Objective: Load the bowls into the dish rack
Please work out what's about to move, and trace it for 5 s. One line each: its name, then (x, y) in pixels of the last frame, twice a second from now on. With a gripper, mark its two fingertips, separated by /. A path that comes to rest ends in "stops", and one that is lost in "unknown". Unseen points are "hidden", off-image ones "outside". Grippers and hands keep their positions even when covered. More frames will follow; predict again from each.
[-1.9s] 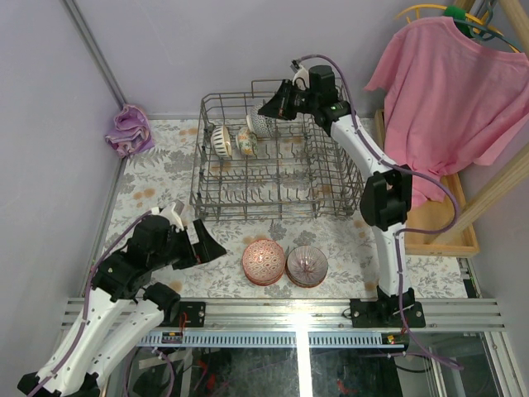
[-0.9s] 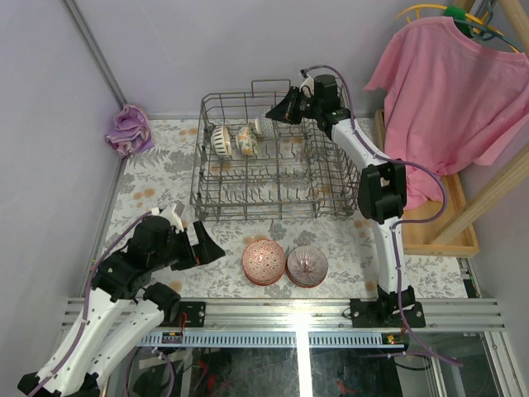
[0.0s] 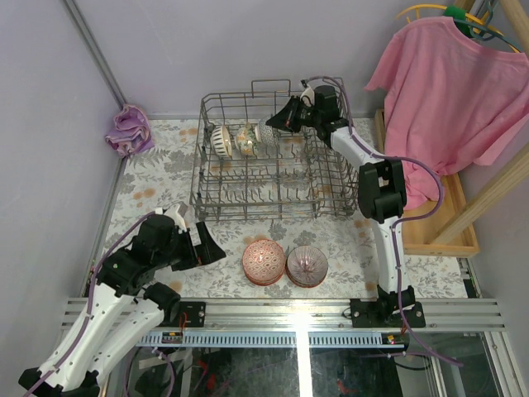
grey dotted bowl: (266, 132) (268, 139) stops
robot's left gripper: (201, 259)/(225, 254) (201, 259)/(225, 255) (201, 259)/(225, 255) (199, 256)/(224, 251) (196, 256)/(221, 251) (195, 257)/(219, 253) (196, 260)/(220, 256) (198, 267)/(222, 261) (201, 267)/(223, 260) (204, 261)/(227, 254) (207, 252)/(230, 245)
robot's right gripper: (266, 123)/(266, 123) (267, 129)/(271, 131) (266, 127)/(276, 133) (273, 110)/(288, 116) (292, 142)/(308, 144) (311, 202)/(328, 200) (321, 240)/(337, 239) (322, 253)/(338, 254) (321, 255)/(337, 258) (321, 247)/(337, 249) (320, 238)/(338, 239)

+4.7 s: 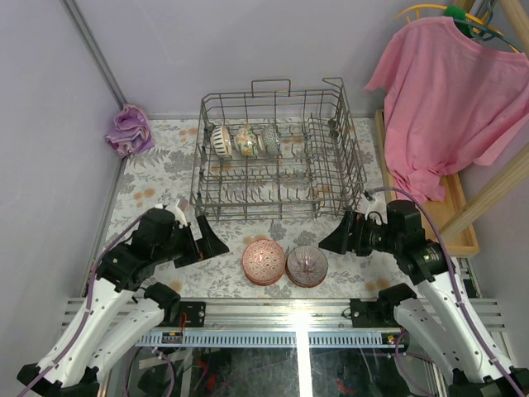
robot's right gripper: (319, 243)/(335, 245) (321, 228)/(340, 228) (316, 209)/(337, 207) (289, 247)/(308, 238) (285, 274)/(302, 264) (278, 272)/(294, 263) (270, 260)/(283, 252) (290, 276)/(301, 269) (286, 282)/(293, 277) (279, 266)/(289, 260) (274, 259)/(284, 253)

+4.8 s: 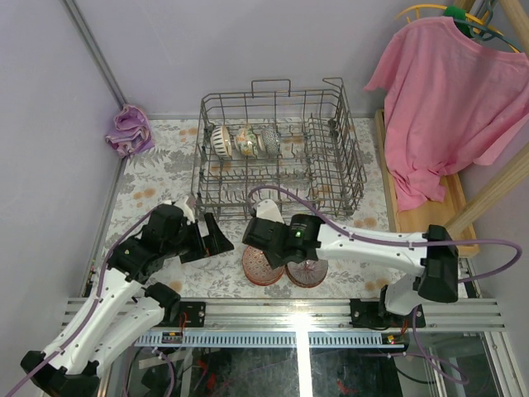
robot's left gripper: (210, 253)/(233, 247) (208, 253)/(231, 247) (196, 244)/(216, 241) (193, 248)/(213, 243) (192, 250)/(213, 245) (191, 249)/(211, 245) (182, 242)/(201, 238) stops
robot's right gripper: (273, 258)/(284, 252) (257, 263)/(267, 256) (243, 274)/(251, 268) (241, 274)/(248, 269) (243, 273)/(246, 271) (244, 272)/(244, 272) (241, 277)/(254, 267) (247, 280)/(255, 273) (242, 279)/(250, 273) (241, 278)/(248, 273) (243, 276)/(245, 274)

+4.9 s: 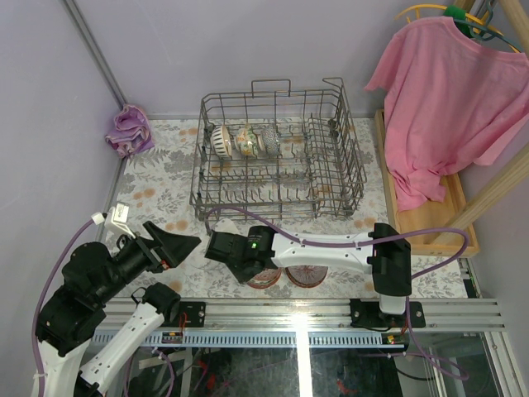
black-diamond bowl with pink interior: (261, 260) (264, 256) (288, 221) (300, 148) (292, 132) (286, 122) (286, 123) (288, 125) (291, 128) (293, 130) (296, 139)
robot's left gripper: (181, 242)/(199, 238) (181, 242)/(199, 238) (184, 238)/(201, 233) (187, 238)/(206, 233) (189, 237)/(209, 232) (189, 237)/(209, 233) (191, 237)/(212, 232) (193, 235)/(215, 230) (195, 234)/(217, 229) stops
robot's right gripper: (243, 276)/(245, 274) (244, 270)/(246, 269) (263, 229)/(265, 228) (282, 145)/(283, 145) (284, 123)/(285, 123) (276, 116)/(277, 117) (282, 115)/(283, 115) (282, 120)/(282, 121) (286, 121)/(287, 122) (286, 122)/(289, 124) (291, 126)/(296, 129)

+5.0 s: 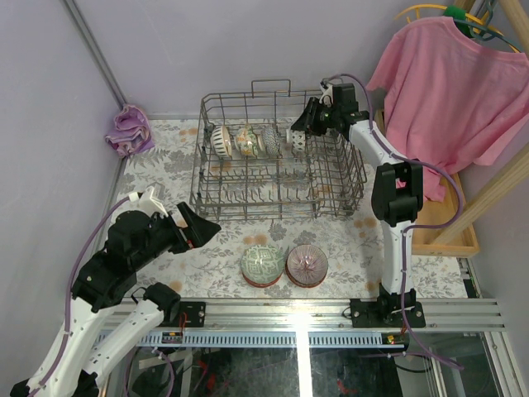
white patterned bowl with green interior: (262, 264) (262, 264) (262, 264) (262, 264) (262, 264) hidden hidden (262, 264) (261, 262) (268, 248) (265, 240)
robot's left gripper: (198, 231)/(220, 226) (200, 231)/(222, 225) (198, 221)/(220, 215) (190, 213)/(213, 208) (185, 217)/(208, 212) (181, 224)/(203, 220) (178, 228)/(201, 223) (178, 227)/(200, 222) (179, 226)/(202, 222) (181, 229)/(204, 224) (194, 243)/(215, 237)
robot's right gripper: (291, 127)/(297, 130) (293, 127)/(304, 131) (294, 113)/(313, 117) (302, 168)/(316, 170) (264, 257)/(282, 245) (250, 290)/(263, 277) (245, 289)/(255, 279) (247, 281)/(250, 279) (248, 273)/(249, 271) (255, 254)/(256, 253) (251, 244)/(251, 244)

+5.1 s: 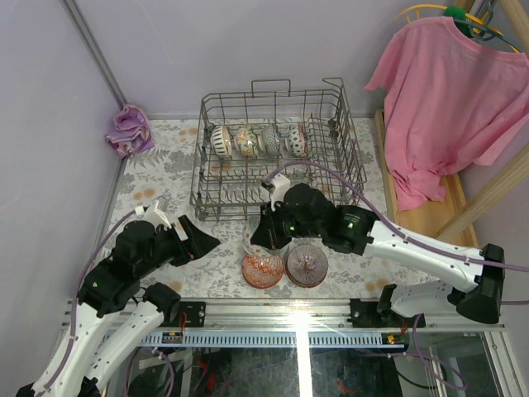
white patterned bowl with green interior: (264, 237) (255, 186) (242, 107) (240, 97) (240, 104) (241, 103) (240, 91) (235, 116) (230, 160) (230, 173) (231, 173)
robot's left gripper: (202, 247)/(219, 241) (205, 247)/(220, 241) (203, 247)/(217, 242) (202, 248)/(216, 242) (201, 249)/(216, 243) (201, 249)/(216, 243) (199, 247)/(214, 241) (181, 237)/(200, 231) (174, 239)/(194, 233) stops
robot's right gripper: (251, 239)/(252, 239) (247, 186)/(248, 185) (241, 87)/(242, 87) (243, 87)/(243, 88) (244, 96)/(244, 96) (244, 93)/(245, 93) (244, 79)/(244, 80) (237, 111)/(237, 111) (236, 158)/(236, 158) (232, 166)/(233, 167) (233, 164)/(233, 164)

